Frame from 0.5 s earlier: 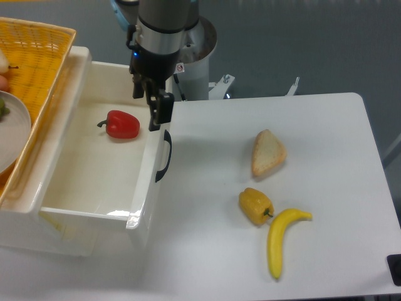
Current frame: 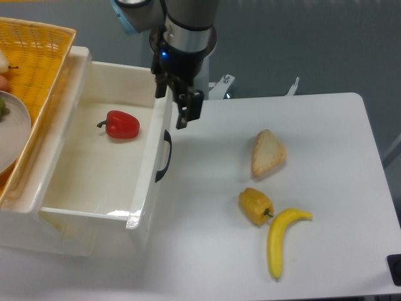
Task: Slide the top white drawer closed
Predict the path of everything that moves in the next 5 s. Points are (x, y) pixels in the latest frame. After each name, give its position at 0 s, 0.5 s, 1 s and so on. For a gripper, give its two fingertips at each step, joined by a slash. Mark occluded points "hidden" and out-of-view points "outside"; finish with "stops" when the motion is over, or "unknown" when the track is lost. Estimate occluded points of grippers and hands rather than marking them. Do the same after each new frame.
gripper: (181, 126)/(161, 98) (219, 123)/(193, 97) (245, 124)/(216, 100) (264, 129)/(231, 111) (252, 149)/(216, 139) (242, 168)/(207, 158) (230, 183)/(197, 172) (220, 186)/(188, 174) (213, 187)/(182, 175) (208, 188)/(176, 175) (203, 188)/(171, 174)

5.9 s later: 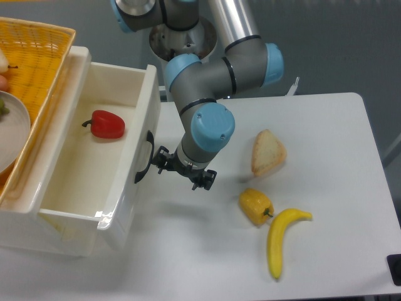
white drawer with black handle: (93, 154) (83, 150) (71, 149) (60, 147) (53, 146) (48, 145) stops
red bell pepper: (107, 125) (96, 122) (85, 122) (75, 121) (68, 121) (63, 120) hidden hidden hidden hidden hidden
gripper: (193, 185)/(162, 171) (184, 182)/(152, 166) (173, 182)/(141, 166) (161, 184)/(130, 166) (151, 184)/(120, 165) (147, 185)/(117, 165) (145, 184)/(115, 164) (143, 183)/(113, 163) (156, 183)/(125, 164) (187, 183)/(157, 162) (227, 179)/(203, 152)

